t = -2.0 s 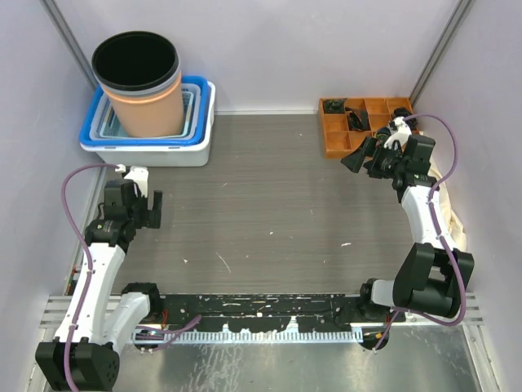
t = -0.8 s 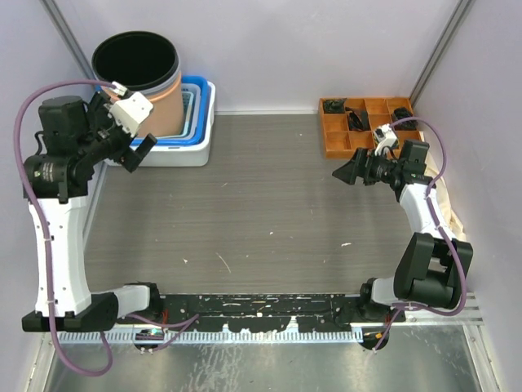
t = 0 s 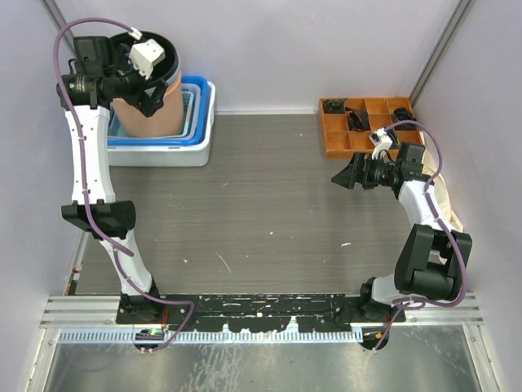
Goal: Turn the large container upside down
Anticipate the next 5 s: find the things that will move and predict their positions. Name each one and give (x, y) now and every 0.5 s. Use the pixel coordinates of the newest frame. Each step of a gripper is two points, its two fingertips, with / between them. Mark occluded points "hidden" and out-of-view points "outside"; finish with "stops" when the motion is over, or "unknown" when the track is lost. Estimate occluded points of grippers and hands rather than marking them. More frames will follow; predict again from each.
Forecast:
large black bucket: (142, 82) (142, 82) (139, 82) (134, 82) (133, 82) (132, 82) (128, 86) (129, 87) (128, 83) (120, 72) (122, 74)
grey bucket: (144, 87) (144, 87) (141, 86) (137, 86) (135, 86) (135, 86) (130, 90) (132, 90) (130, 87) (122, 76) (124, 79)
orange bucket: (145, 93) (145, 93) (143, 93) (140, 92) (139, 92) (138, 92) (133, 95) (135, 96) (134, 93) (127, 86) (128, 87)
left gripper: (165, 82)/(125, 45) (161, 70)/(121, 43) (158, 61)/(118, 41) (157, 56)/(116, 41) (149, 45)/(109, 41) (145, 43)/(110, 42) (148, 52)/(127, 50) (161, 61)/(147, 59) (168, 66)/(153, 62) stops

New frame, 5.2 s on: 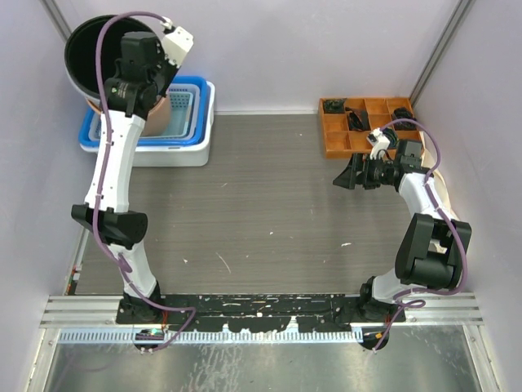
large black bucket: (123, 76) (126, 102) (127, 101) (126, 101) (126, 100) (126, 100) (126, 102) (125, 104) (139, 100) stops
grey bucket: (126, 80) (129, 102) (130, 100) (129, 99) (129, 98) (130, 98) (133, 98) (137, 98) stops
orange bucket: (128, 88) (134, 102) (135, 100) (135, 98) (135, 98) (135, 98) (139, 98) (144, 98) stops
left gripper: (169, 69)/(154, 63) (160, 71)/(146, 73) (162, 77)/(149, 80) (158, 90)/(149, 92) (160, 92)/(150, 95) (159, 91)/(150, 94) (158, 95)/(150, 97) (158, 107)/(149, 107) (167, 117)/(158, 115) (170, 115)/(162, 113) (170, 112)/(162, 110)

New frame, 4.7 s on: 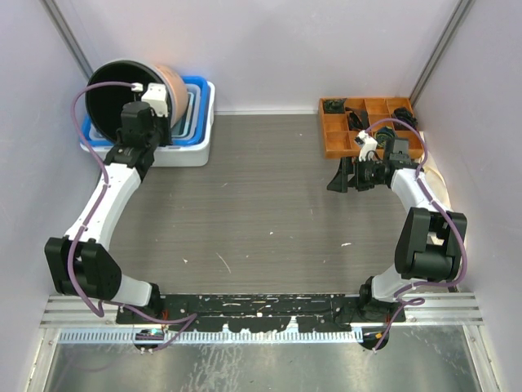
large black bucket: (137, 100) (135, 100) (135, 100) (124, 99) (116, 98) (126, 100) (163, 129) (210, 159) (268, 191) (300, 182) (303, 168)
left gripper: (170, 113)/(162, 111) (170, 111)/(162, 109) (170, 110)/(162, 109) (159, 108)/(150, 106) (148, 105)/(138, 101) (141, 103)/(131, 95) (175, 124)/(168, 116) (206, 138)/(203, 131) (263, 149)/(261, 143) (283, 137)/(282, 132) (274, 133)/(276, 128)
right gripper: (326, 189)/(347, 186) (327, 189)/(347, 186) (325, 190)/(347, 187) (325, 191)/(346, 187) (325, 191)/(346, 187) (326, 191)/(346, 187) (327, 190)/(348, 186) (336, 175)/(354, 170) (365, 195)/(354, 177) (370, 210)/(351, 196) (365, 198)/(344, 176)

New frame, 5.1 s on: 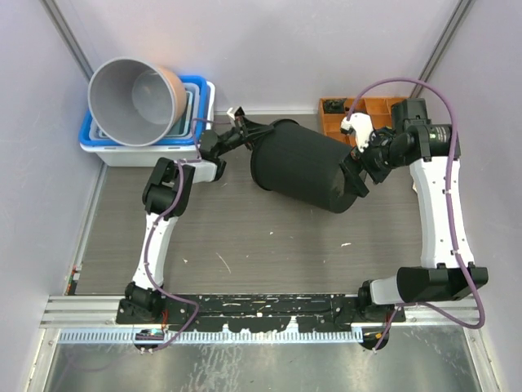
large black bucket: (303, 166) (301, 163) (299, 167) (299, 174) (300, 179) (300, 180) (326, 168) (353, 164) (375, 165) stops
left gripper: (272, 132)/(274, 127) (260, 143)/(263, 138) (259, 141)/(258, 155) (259, 136)/(255, 171) (239, 122)/(217, 146) (180, 83)/(147, 78) (173, 117)/(141, 108) (187, 117)/(159, 111) (186, 112)/(163, 108) (184, 109)/(165, 105) (176, 104)/(164, 101)
right gripper: (364, 196)/(343, 172) (356, 170)/(334, 141) (339, 165)/(322, 136) (321, 163)/(307, 138) (283, 182)/(273, 149) (199, 222)/(204, 169) (260, 235)/(264, 195) (287, 226)/(299, 188) (308, 218)/(327, 185) (301, 210)/(323, 174) (299, 213)/(321, 177)

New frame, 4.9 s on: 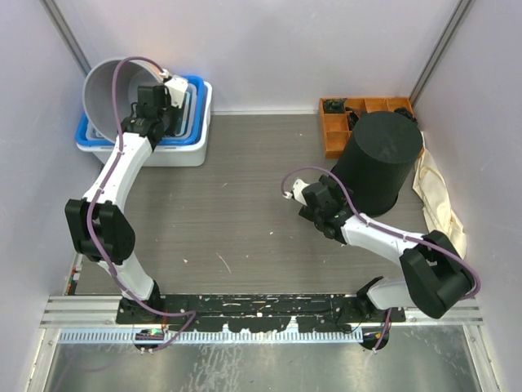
grey bucket: (131, 99) (131, 99) (131, 99) (131, 98) (117, 81) (110, 92) (104, 60) (149, 82) (227, 141) (250, 159) (272, 178)
orange bucket: (135, 98) (135, 98) (135, 98) (136, 98) (140, 86) (131, 100) (142, 95) (139, 95) (135, 92) (147, 94) (158, 97)
left gripper: (176, 104)/(164, 101) (172, 104)/(163, 100) (173, 105)/(164, 101) (172, 105)/(163, 102) (139, 93)/(129, 90) (149, 105)/(137, 98) (128, 80)/(116, 75) (150, 96)/(141, 91) (201, 135)/(199, 130) (217, 143)/(217, 139) (233, 151)/(235, 147)
right gripper: (299, 213)/(321, 176) (296, 216)/(318, 179) (296, 215)/(318, 178) (296, 215)/(318, 178) (295, 217)/(316, 179) (294, 215)/(315, 176) (295, 215)/(315, 176) (311, 215)/(313, 184) (336, 218)/(311, 203) (344, 218)/(320, 204) (353, 219)/(330, 205)

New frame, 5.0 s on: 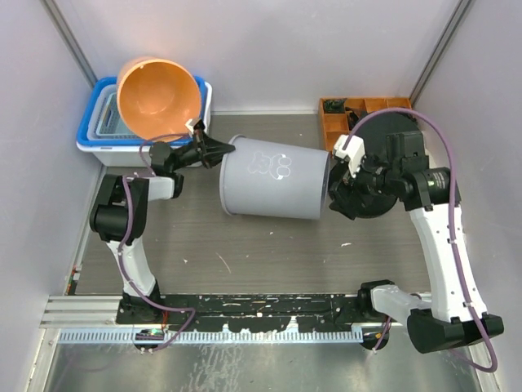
grey bucket: (272, 178) (263, 182) (253, 185) (248, 199) (248, 219) (248, 223) (249, 226) (250, 241) (250, 266) (254, 290) (261, 314)
orange bucket: (158, 97) (139, 98) (122, 100) (131, 97) (139, 94) (137, 108) (132, 123) stops
white tub with nested blue baskets: (144, 122) (144, 122) (144, 122) (145, 120) (146, 119) (144, 129) (141, 142) stops
left gripper: (233, 151)/(236, 147) (217, 164)/(220, 160) (200, 181)/(204, 173) (194, 198)/(201, 167) (199, 190)/(197, 164) (188, 182)/(184, 159) (177, 174)/(170, 153) (157, 150)/(149, 129) (124, 102)/(115, 82) (103, 81)/(92, 59) (91, 78)/(74, 52)
right gripper: (353, 219)/(330, 205) (337, 195)/(317, 174) (319, 171)/(301, 145) (304, 169)/(282, 145) (300, 174)/(276, 151) (259, 187)/(246, 150) (213, 201)/(214, 148) (196, 219)/(196, 163) (185, 251)/(177, 195) (187, 259)/(176, 208) (198, 251)/(188, 208)

